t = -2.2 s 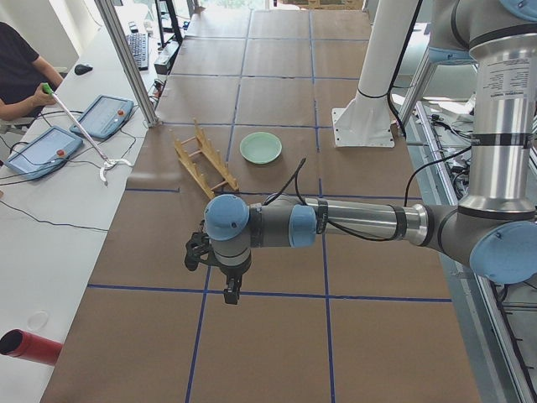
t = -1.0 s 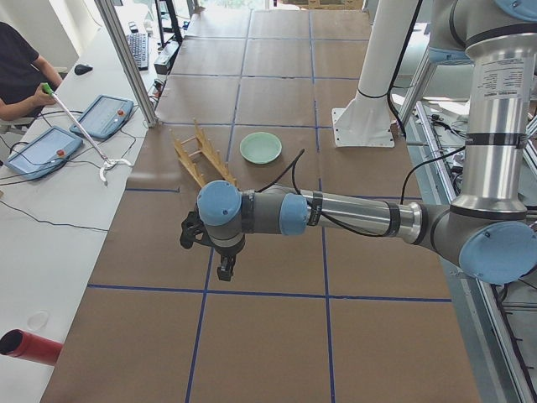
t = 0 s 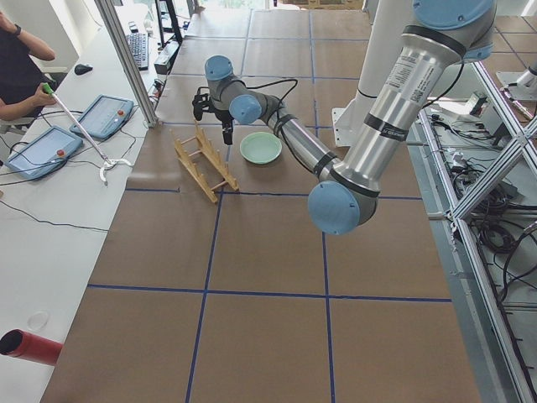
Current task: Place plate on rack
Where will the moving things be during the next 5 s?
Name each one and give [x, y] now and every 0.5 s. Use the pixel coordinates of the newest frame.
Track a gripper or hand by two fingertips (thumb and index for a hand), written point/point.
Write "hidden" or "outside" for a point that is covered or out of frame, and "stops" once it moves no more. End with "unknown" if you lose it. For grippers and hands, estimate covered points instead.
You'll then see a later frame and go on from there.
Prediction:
light green plate: [261, 148] [261, 148] [261, 148] [261, 148] [261, 147] [262, 147] [247, 125] [219, 101] [194, 94] [176, 100] [172, 106]
robot gripper: [228, 144]/[229, 141] [241, 142]/[242, 139] [254, 140]/[255, 136] [261, 139]/[261, 135] [262, 137]/[262, 134] [262, 136]/[262, 133] [245, 109]/[246, 107] [219, 84]/[221, 81] [198, 80]/[200, 77] [183, 89]/[184, 86] [180, 97]/[182, 94]
human hand on the right: [1, 19]/[1, 11] [1, 20]/[1, 12] [1, 21]/[1, 12] [11, 33]/[11, 27] [31, 56]/[32, 54] [51, 78]/[52, 82] outside outside outside outside outside

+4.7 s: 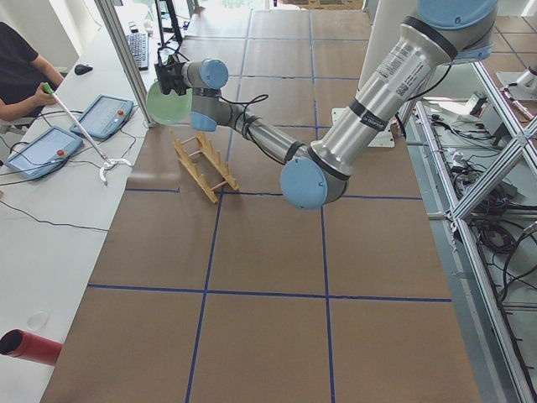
light green plate: [169, 102] [174, 108] [178, 115] [183, 121] [184, 127] stops
robot gripper: [177, 92]/[179, 90] [182, 99]/[183, 97] [186, 106]/[188, 104] [190, 113]/[192, 110] [192, 118]/[193, 115] [192, 124]/[193, 120] [187, 129]/[189, 126] [183, 135]/[186, 131] [181, 168]/[184, 164] [181, 223]/[184, 218] [193, 262]/[196, 257]

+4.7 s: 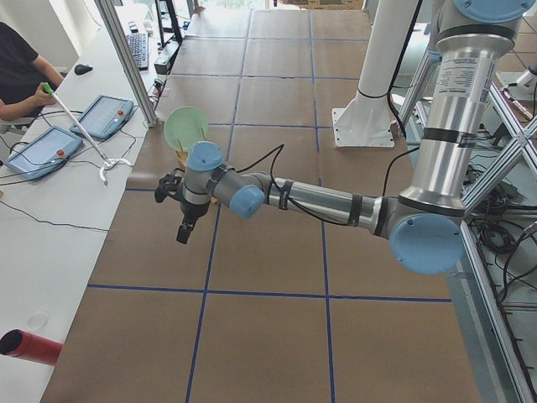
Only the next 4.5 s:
robot gripper: [181, 243]/[184, 238] [200, 273]/[203, 268] [218, 301]/[221, 296] [216, 301]/[219, 296] [215, 301]/[217, 296] [216, 303]/[218, 298] [219, 305]/[222, 300] [223, 308]/[225, 302] stops

